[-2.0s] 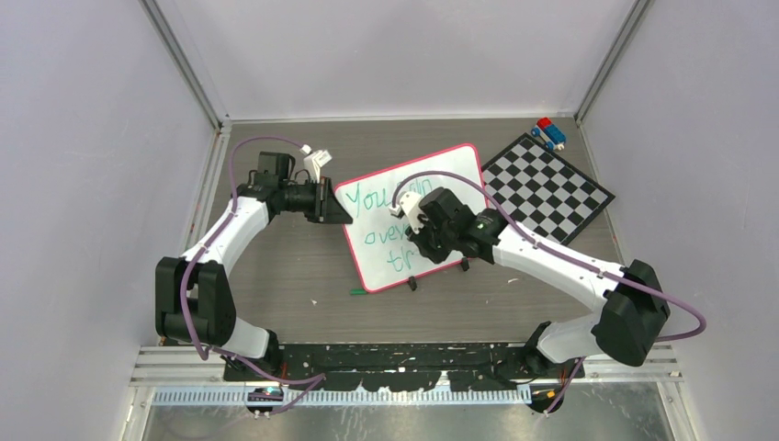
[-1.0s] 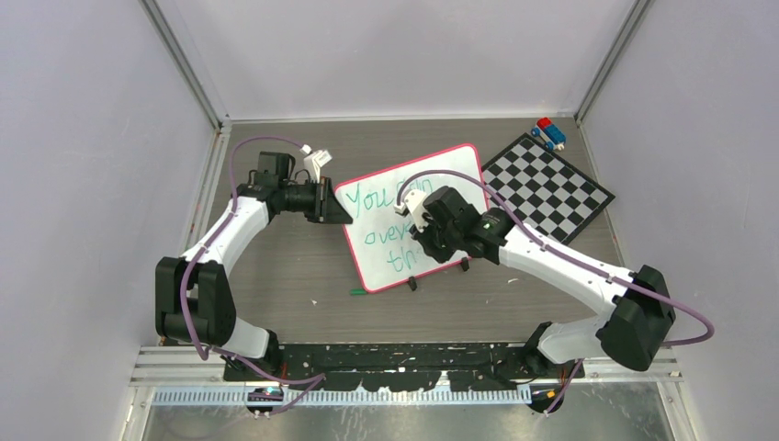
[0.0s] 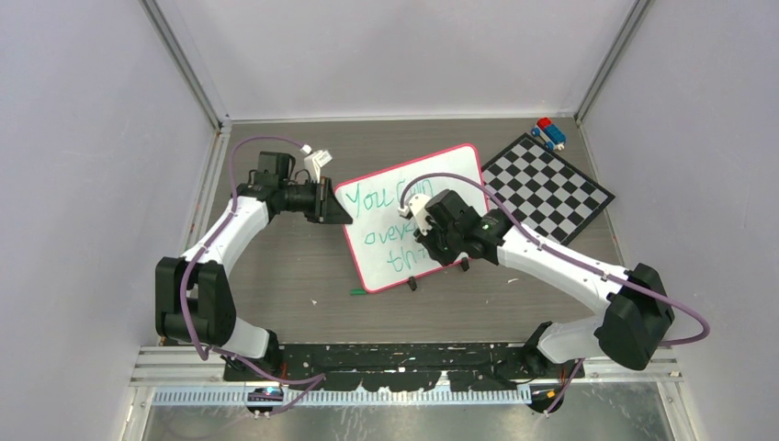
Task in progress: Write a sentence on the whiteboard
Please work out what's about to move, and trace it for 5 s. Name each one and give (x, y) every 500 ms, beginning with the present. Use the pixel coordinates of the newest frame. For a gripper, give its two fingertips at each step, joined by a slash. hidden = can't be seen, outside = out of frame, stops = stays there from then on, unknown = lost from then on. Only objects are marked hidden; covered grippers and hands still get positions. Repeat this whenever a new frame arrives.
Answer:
robot's right gripper: (433, 255)/(436, 252) (430, 254)/(433, 251) (430, 241)/(432, 238) (436, 240)/(438, 237) (442, 237)/(445, 234) (438, 241)/(440, 239) (442, 247)/(445, 245) (448, 250)/(451, 247) (440, 256)/(443, 253) (446, 249)/(449, 247) (455, 251)/(458, 248)

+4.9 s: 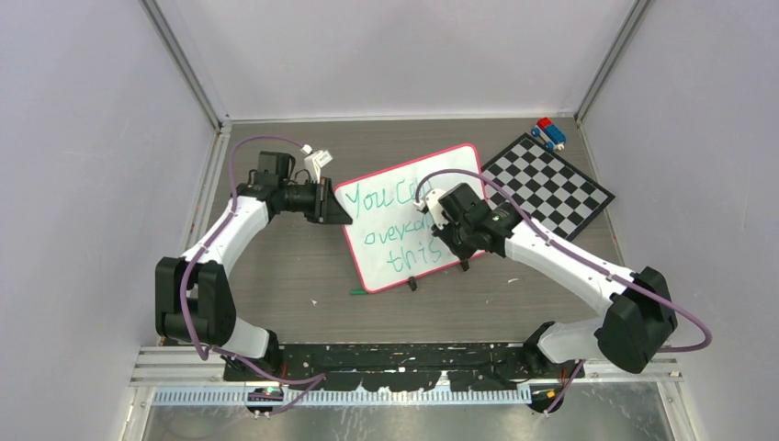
white marker pen: hidden hidden hidden hidden (455, 231) (453, 232) (452, 233) (452, 232) (439, 224) (421, 227) (415, 231)
green marker cap: (358, 292) (358, 292) (358, 292) (358, 292) (358, 292) hidden hidden (362, 298) (365, 262) (374, 245) (379, 244)
robot's left gripper: (350, 220)/(352, 220) (347, 220)/(353, 221) (326, 215)/(337, 226) (329, 288)/(333, 303) (342, 293)/(342, 310) (356, 286)/(354, 304) (359, 292)/(357, 303) (351, 306)/(350, 310) (362, 259)/(362, 263) (373, 243)/(373, 248) (376, 242)/(377, 247)
robot's right gripper: (455, 250)/(457, 248) (450, 252)/(452, 249) (442, 245)/(444, 243) (449, 231)/(452, 229) (450, 230)/(453, 228) (448, 232)/(451, 230) (448, 232)/(451, 230) (449, 231)/(452, 230) (436, 219)/(438, 218) (420, 225)/(422, 224) (414, 231)/(416, 230)

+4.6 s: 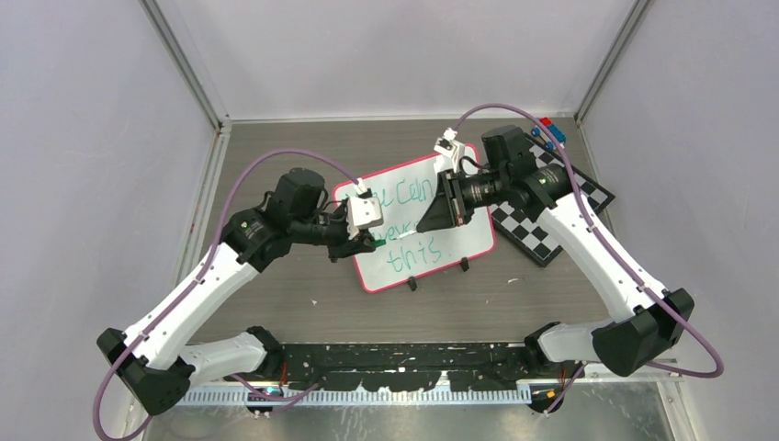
white marker pen: (416, 230) (414, 232) (413, 233) (413, 233) (417, 229) (418, 226) (428, 192) (422, 199) (415, 208) (410, 209) (380, 163)
green marker cap: (377, 244) (379, 244) (381, 245) (386, 244) (394, 240) (393, 237) (406, 197) (399, 205) (393, 215) (388, 223) (362, 188)
robot's left gripper: (375, 242)/(376, 247) (376, 242)/(377, 247) (378, 244)/(379, 249) (387, 241)/(388, 245) (396, 239)/(397, 243) (394, 237)/(395, 240) (381, 185)/(391, 207) (390, 209)/(394, 217) (396, 220)/(397, 222) (392, 225)/(394, 228) (368, 186)/(370, 188)
robot's right gripper: (418, 229)/(419, 228) (414, 231)/(415, 229) (413, 231)/(414, 230) (409, 233)/(411, 232) (409, 231)/(411, 229) (407, 230)/(408, 229) (425, 192)/(426, 193) (413, 199)/(413, 200) (409, 208)/(409, 208) (401, 211)/(402, 211) (421, 174)/(428, 177)

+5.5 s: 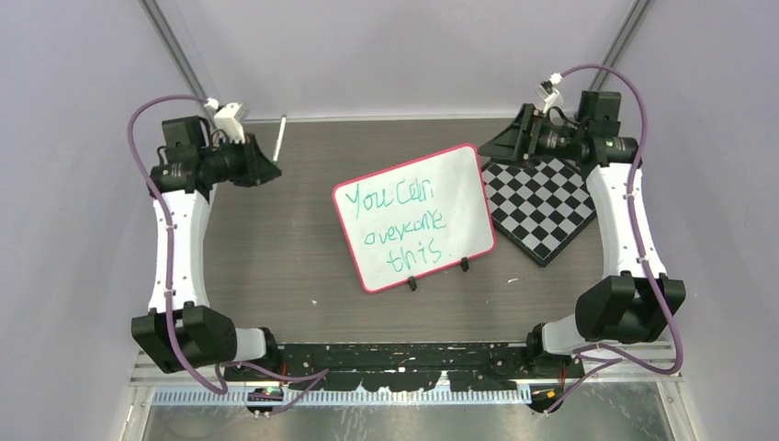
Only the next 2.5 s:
white marker pen: (279, 141) (288, 227) (288, 245) (287, 250) stops
green marker cap: (274, 167) (278, 244) (275, 262) stops
robot's left gripper: (279, 170)/(282, 170) (278, 249)/(281, 249) (272, 264)/(277, 265) (264, 262)/(282, 266) (229, 166)/(261, 172) unknown
robot's right gripper: (478, 152)/(489, 158) (512, 187)/(529, 194) (513, 201)/(532, 206) (520, 202)/(540, 208) (563, 160)/(587, 167) unknown

